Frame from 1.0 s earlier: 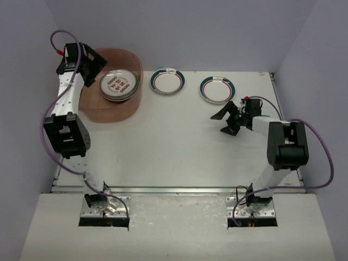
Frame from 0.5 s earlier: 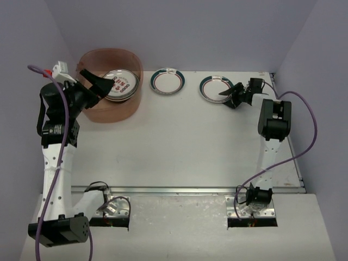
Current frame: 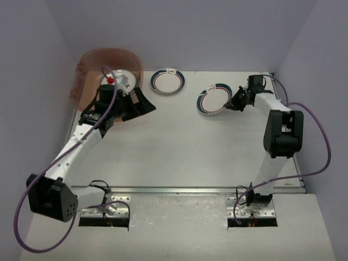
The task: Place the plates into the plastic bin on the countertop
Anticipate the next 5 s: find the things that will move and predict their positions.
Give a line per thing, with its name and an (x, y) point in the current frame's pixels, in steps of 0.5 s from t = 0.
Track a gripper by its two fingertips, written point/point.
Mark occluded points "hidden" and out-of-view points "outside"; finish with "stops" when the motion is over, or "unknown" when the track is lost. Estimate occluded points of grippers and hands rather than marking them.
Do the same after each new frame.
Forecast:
white plate with green and red rim: (214, 99) (180, 121) (172, 112) (109, 64) (116, 80) (117, 83) stops
white plate with green and red rim: (167, 81) (167, 81) (167, 81) (167, 81) (167, 81) (167, 81) (167, 81) (167, 81) (173, 87) (181, 100) (177, 122)
robot's left gripper: (139, 112)/(154, 108) (157, 111)/(167, 110) (158, 102)/(158, 102) (87, 67)/(87, 67) (98, 83)/(102, 77) (100, 86)/(110, 72) (83, 59)/(99, 44) (93, 101)/(111, 92) (102, 117)/(119, 111) (133, 116)/(146, 114) (151, 112)/(156, 111)
robot's right gripper: (224, 106)/(224, 106) (197, 127)/(197, 127) (193, 119)/(199, 124) (199, 130)/(205, 138) (199, 131)/(205, 138) (192, 123)/(200, 131) (180, 93)/(189, 102) (182, 84)/(185, 87) (180, 87)/(180, 87) (200, 97)/(200, 97) (194, 117)/(194, 117)

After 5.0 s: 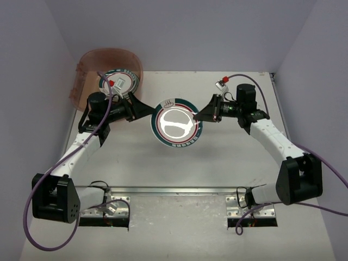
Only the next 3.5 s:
white plate with green and red rim: (177, 122) (175, 119) (136, 71) (116, 80) stops
robot's left gripper: (150, 112)/(156, 111) (156, 111)/(156, 111) (115, 73)/(115, 73) (100, 81)/(100, 81) (93, 80)/(104, 66) (97, 88)/(110, 76) (84, 96)/(107, 92) (88, 120)/(110, 118)
robot's right gripper: (194, 118)/(194, 118) (192, 113)/(192, 113) (206, 112)/(211, 120) (209, 122)/(215, 129) (209, 125)/(216, 131) (216, 126)/(228, 131) (232, 125)/(251, 124) (231, 137)/(251, 135)

